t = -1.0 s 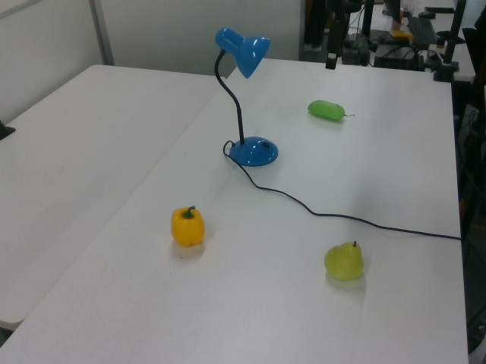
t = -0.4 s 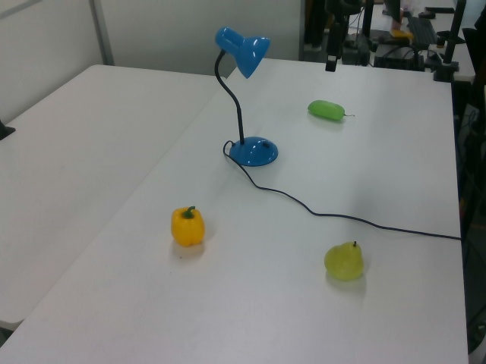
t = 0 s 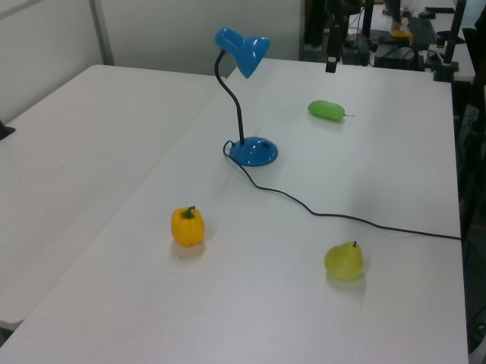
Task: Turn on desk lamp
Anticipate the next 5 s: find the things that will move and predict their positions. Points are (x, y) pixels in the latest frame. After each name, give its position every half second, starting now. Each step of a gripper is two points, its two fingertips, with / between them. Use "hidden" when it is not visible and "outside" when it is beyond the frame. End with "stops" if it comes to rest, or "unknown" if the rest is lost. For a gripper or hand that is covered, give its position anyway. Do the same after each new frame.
black robot gripper: (330, 72)/(330, 70) (332, 71)/(332, 69) (335, 83)/(335, 81) (321, 107)/(322, 105) (304, 124)/(304, 122) (285, 130)/(286, 128) (273, 135)/(273, 133) (268, 141)/(269, 139) (264, 142)/(265, 140) stops

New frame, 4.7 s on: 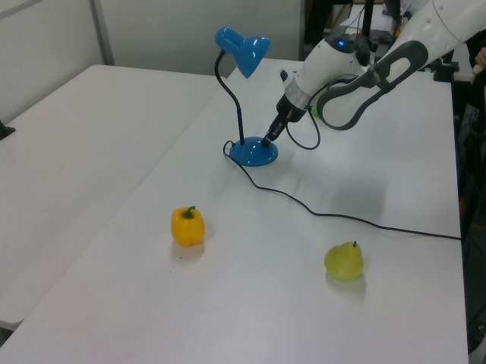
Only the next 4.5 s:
black robot gripper: (264, 143)/(265, 141) (264, 141)/(264, 139) (264, 142)/(264, 140) (263, 143)/(263, 141) (261, 141)/(262, 138) (273, 132)/(274, 130) (312, 134)/(313, 132) (343, 92)/(344, 90) (346, 65)/(346, 63) (334, 61)/(335, 59)

